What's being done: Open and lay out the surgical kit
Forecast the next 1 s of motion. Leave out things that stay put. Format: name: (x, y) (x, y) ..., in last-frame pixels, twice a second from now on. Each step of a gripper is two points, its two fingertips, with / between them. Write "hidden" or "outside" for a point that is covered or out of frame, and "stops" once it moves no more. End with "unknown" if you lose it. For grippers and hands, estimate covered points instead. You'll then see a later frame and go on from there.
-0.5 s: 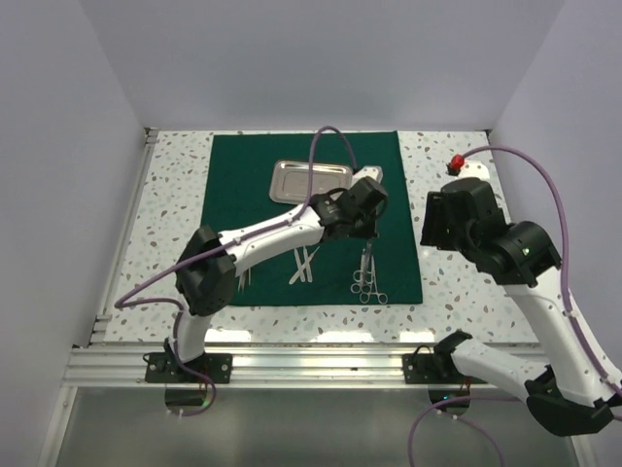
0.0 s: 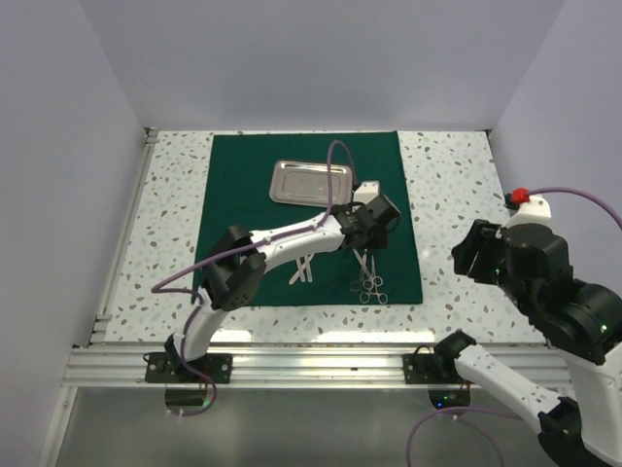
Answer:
robot's left gripper: (358, 239)/(380, 239) (326, 212)/(367, 217) (212, 236)/(253, 233)
robot's right gripper: (452, 247)/(475, 250) (452, 253)/(492, 258) (455, 261)/(492, 264)

